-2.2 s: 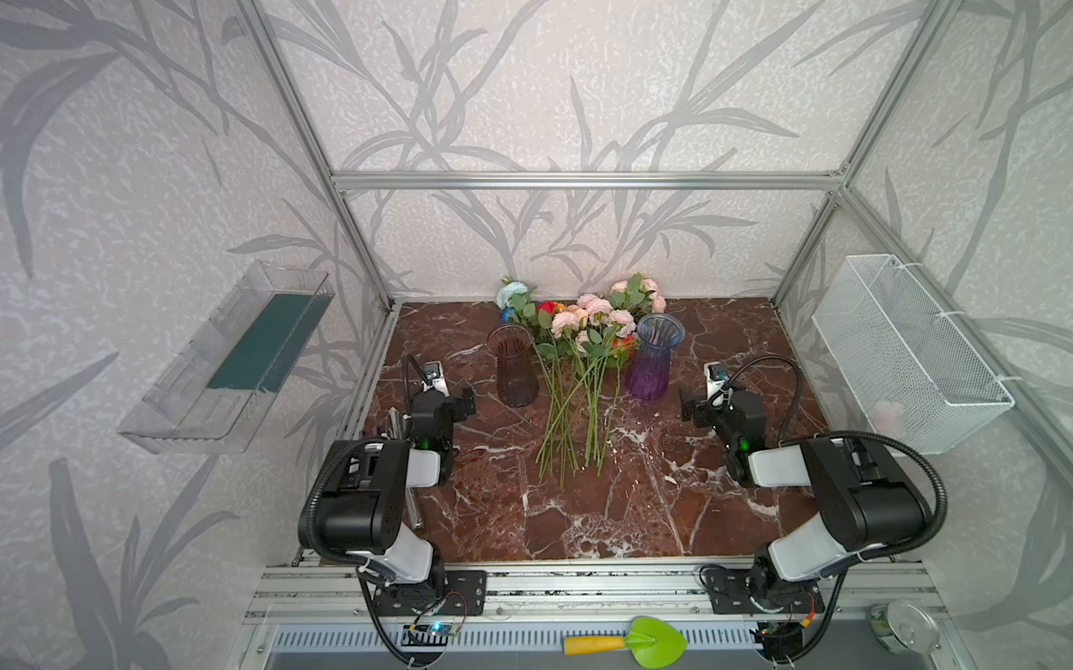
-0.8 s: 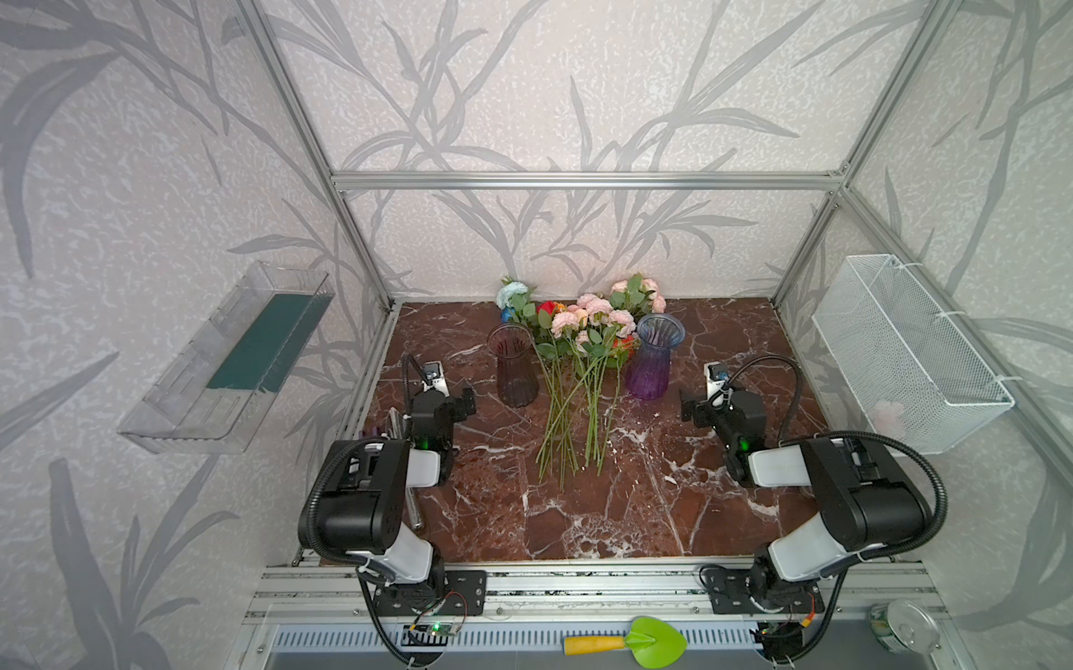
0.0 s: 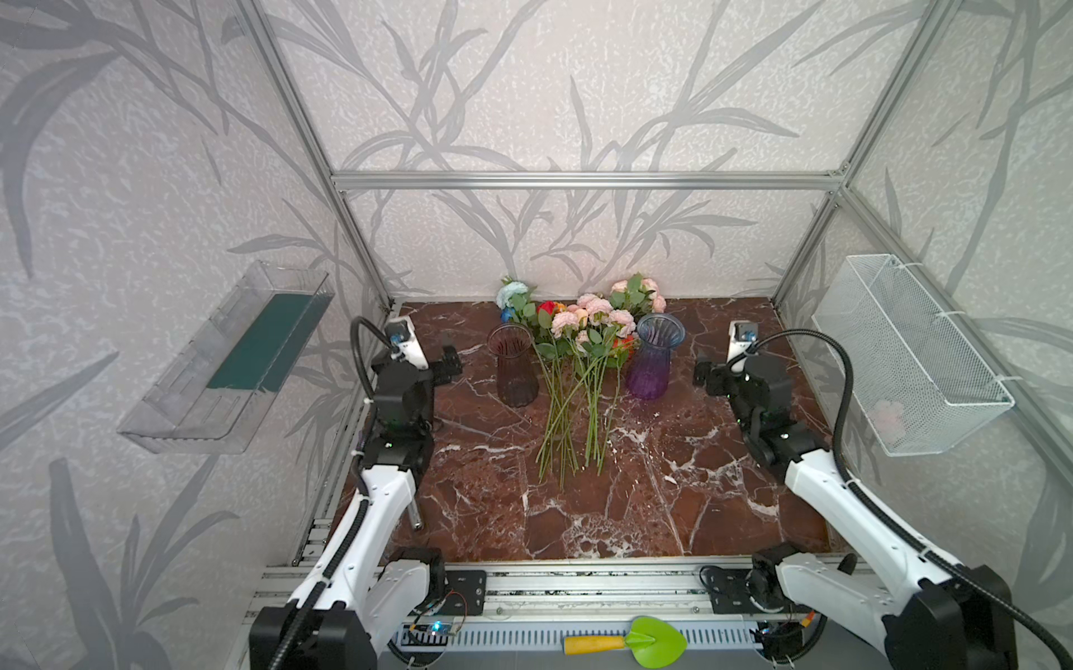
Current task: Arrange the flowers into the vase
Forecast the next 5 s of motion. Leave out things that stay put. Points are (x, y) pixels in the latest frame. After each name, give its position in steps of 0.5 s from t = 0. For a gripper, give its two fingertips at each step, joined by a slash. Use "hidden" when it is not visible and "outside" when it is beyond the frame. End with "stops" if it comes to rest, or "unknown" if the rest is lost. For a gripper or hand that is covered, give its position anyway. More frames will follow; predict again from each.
purple glass vase: (652, 355) (652, 355) (652, 355) (652, 355) (652, 355) (651, 354) (659, 361) (673, 382) (679, 399) stops
left gripper: (453, 347)/(459, 367) (458, 294)/(469, 318) (509, 301)/(518, 323) (554, 327)/(558, 346) (557, 325)/(561, 345) (558, 325)/(562, 345) (562, 328)/(564, 348) (574, 341)/(575, 361) (591, 362)/(587, 381) (597, 381)/(586, 399) (599, 389)/(582, 401)
right gripper: (699, 363)/(696, 384) (706, 318)/(700, 339) (700, 296)/(694, 318) (688, 304)/(683, 326) (680, 314)/(676, 335) (675, 318)/(673, 334) (681, 333)/(681, 341) (697, 355)/(697, 363) (708, 369)/(705, 380) (728, 356)/(719, 375) (729, 359)/(721, 374)

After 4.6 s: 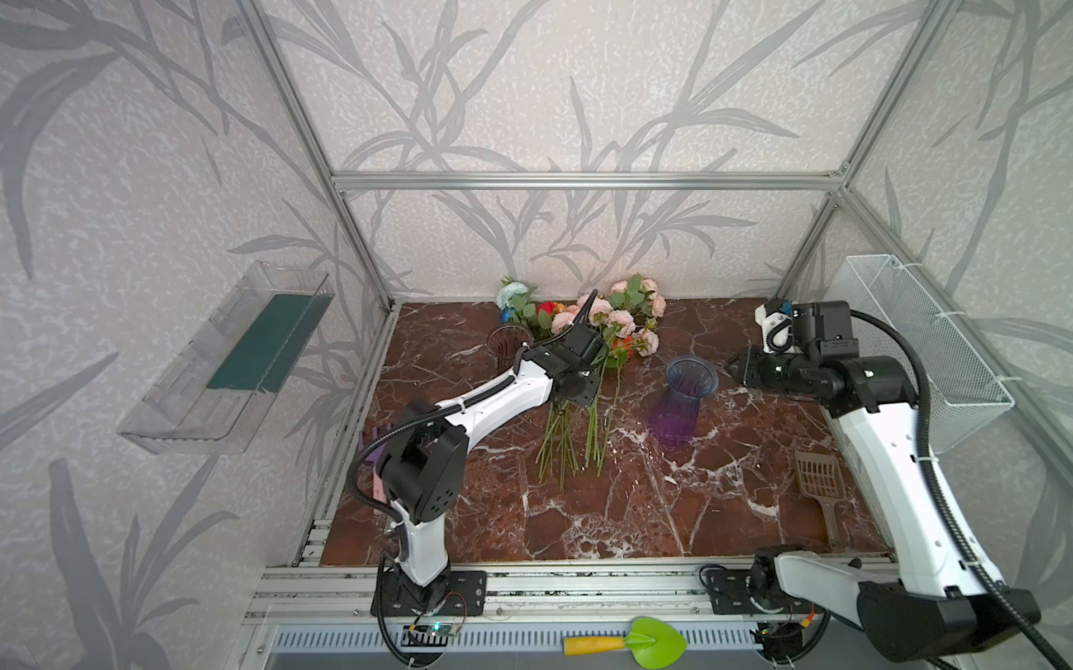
pink peony stem with bud: (614, 348) (614, 348) (614, 348) (611, 346) (611, 334) (620, 297) (625, 270) (628, 263) (668, 234) (747, 194) (742, 246)
left gripper: (599, 385)/(585, 402) (598, 391)/(582, 400) (592, 397)/(585, 400) (589, 394)/(582, 397) (588, 383)/(582, 387) (593, 366)/(591, 372) (601, 357)/(599, 362) (608, 353)/(606, 361) (596, 350)/(592, 368) (573, 345)/(570, 374) (573, 349)/(572, 375)
right gripper: (736, 353)/(726, 372) (728, 360)/(719, 375) (728, 360)/(718, 375) (728, 361)/(718, 376) (722, 360)/(714, 377) (692, 354)/(699, 376) (625, 345)/(637, 369) (599, 333)/(605, 345) (627, 305)/(630, 312) (686, 269)/(688, 276) (694, 310)/(693, 318)

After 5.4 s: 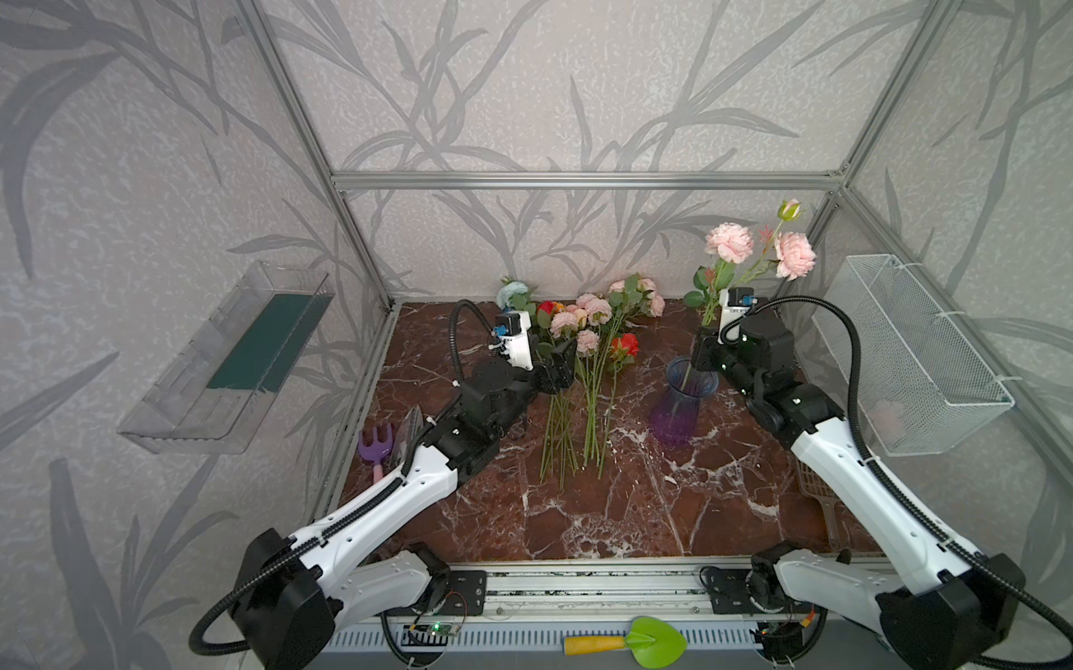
pink peony stem with bud: (738, 285) (727, 315) (731, 305) (741, 314) stops
red rose: (615, 375) (615, 375) (615, 375) (615, 375) (615, 375) (616, 377) (618, 368) (617, 333) (610, 303) stops
left gripper: (573, 352)/(573, 375) (578, 356)/(578, 380) (583, 363)/(582, 385) (599, 375)/(593, 396) (618, 396)/(605, 413) (618, 418)/(605, 427) (613, 414)/(607, 419) (607, 397)/(603, 404) (597, 389)/(594, 397) (598, 383)/(595, 390) (600, 382)/(597, 389)
right gripper: (699, 340)/(697, 348) (698, 356)/(696, 364) (696, 358)/(695, 383) (708, 364)/(711, 391) (715, 369)/(721, 398) (715, 372)/(722, 400) (716, 374)/(723, 402) (709, 369)/(718, 397) (677, 358)/(692, 385) (624, 350)/(645, 373) (610, 343)/(626, 360)

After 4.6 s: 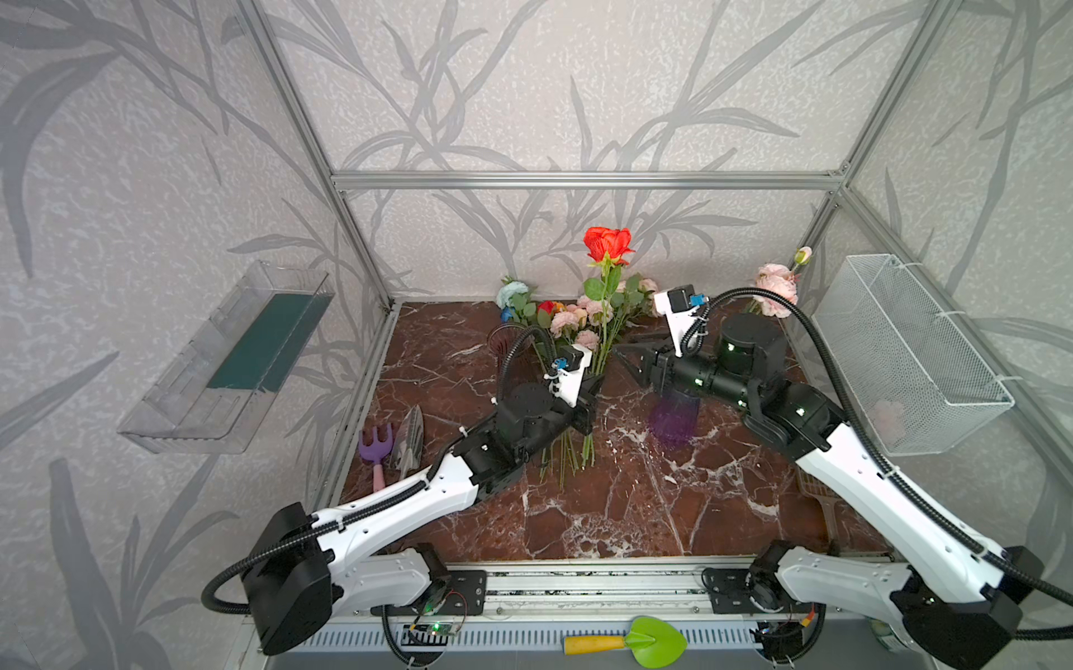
red rose: (604, 296) (604, 297) (605, 298) (619, 287) (689, 246) (704, 259) (692, 299) (678, 324) (656, 333) (647, 341) (644, 343)
left gripper: (599, 382)/(595, 389) (601, 382)/(597, 389) (603, 382)/(600, 390) (606, 381)/(596, 400) (595, 375)/(587, 402) (588, 372)/(583, 400) (588, 373)/(583, 401) (588, 374)/(584, 402) stops
right gripper: (614, 348)/(635, 370) (609, 342)/(624, 357) (605, 335)/(612, 344) (617, 327)/(621, 333) (672, 301)/(674, 309) (690, 316)/(691, 325) (683, 350)/(683, 360) (677, 368)/(678, 386) (677, 364)/(681, 394) (685, 363)/(692, 395) (697, 368)/(705, 402)

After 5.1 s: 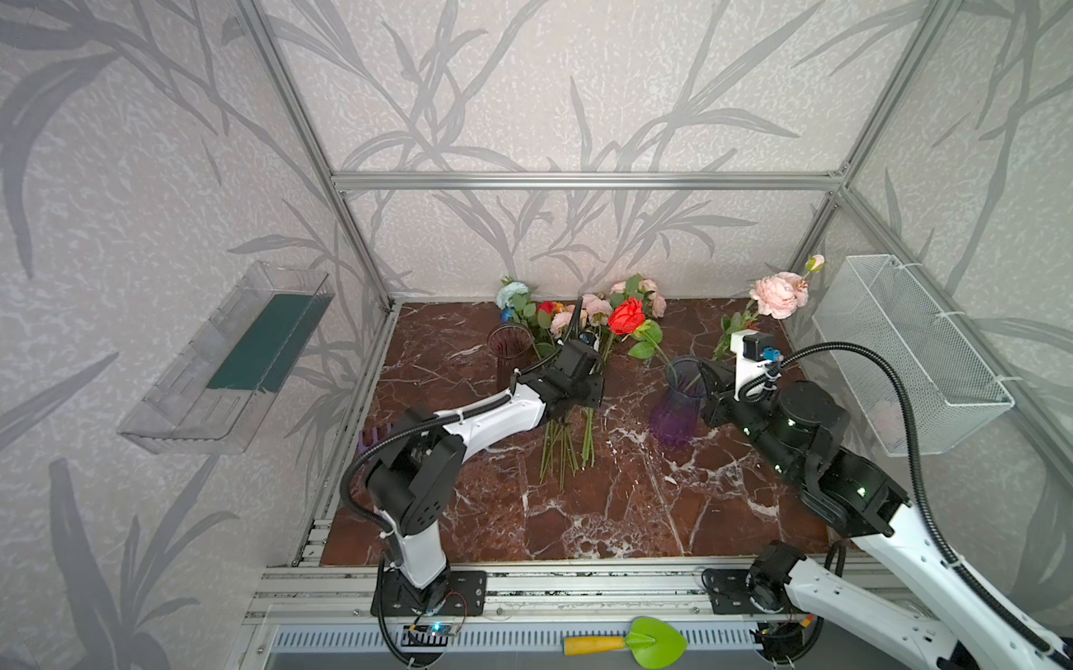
long leafy pink peony stem: (622, 322) (622, 322) (622, 322) (625, 323) (616, 309) (600, 264) (587, 223) (610, 218) (653, 232) (650, 229) (652, 223)
left gripper: (604, 384)/(592, 402) (607, 389)/(588, 399) (600, 396)/(591, 400) (603, 386)/(596, 390) (600, 365)/(594, 370) (585, 343)/(582, 350) (568, 337)/(566, 344) (569, 358)/(567, 365) (590, 375)/(586, 382) (593, 375)/(590, 383) (599, 384)/(570, 372)
right gripper: (699, 368)/(708, 404) (709, 375)/(718, 414) (711, 381)/(719, 419) (711, 382)/(719, 420) (714, 385)/(722, 424) (711, 384)/(721, 423) (692, 377)/(703, 412) (643, 354)/(661, 385) (609, 329)/(629, 355) (606, 320)/(613, 332) (604, 318)/(607, 325)

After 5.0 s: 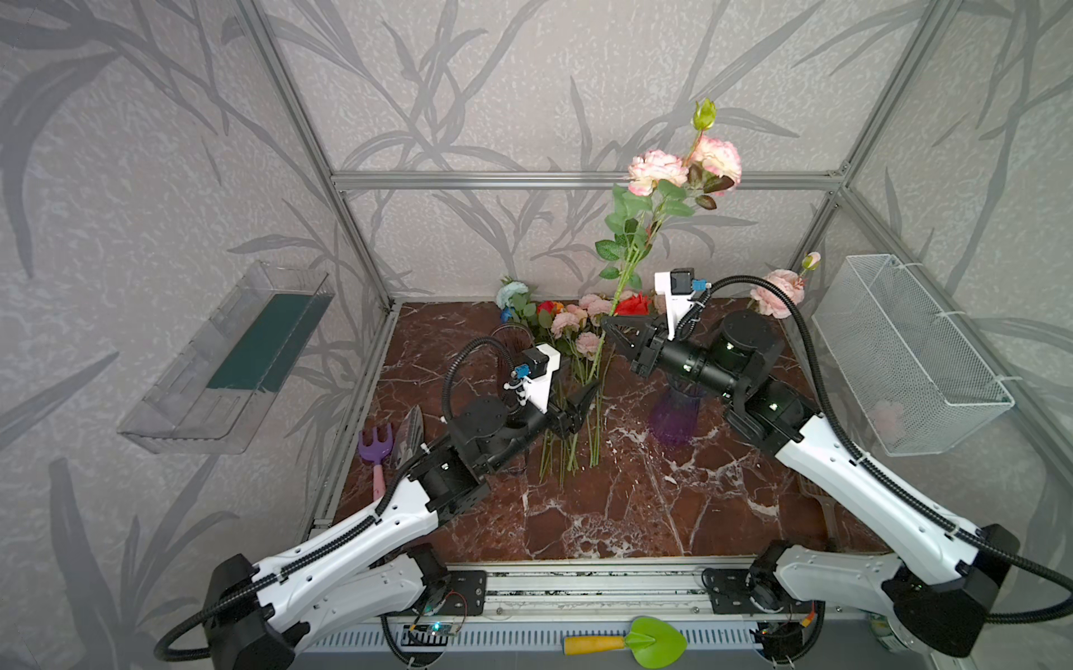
long leafy pink peony stem: (652, 223) (743, 167) (786, 149) (759, 200) (742, 243) (726, 269) (713, 267) (670, 273) (631, 278) (641, 272) (652, 266)
left gripper: (599, 384)/(570, 372) (558, 365)/(555, 397) (553, 360)/(551, 394) (552, 359)/(550, 394) (554, 361)/(552, 396) (555, 362)/(553, 397) (555, 362)/(553, 397) (556, 365)/(555, 399) (561, 371)/(560, 403) (580, 381)/(574, 407) (600, 392)/(589, 411)
right gripper: (604, 318)/(607, 325) (659, 280)/(661, 288) (706, 259)/(707, 269) (714, 296)/(714, 308) (705, 330)/(704, 341) (698, 351)/(696, 364) (695, 354)/(693, 373) (698, 361)/(697, 387) (704, 367)/(704, 399) (712, 369)/(713, 403) (719, 371)/(722, 406)

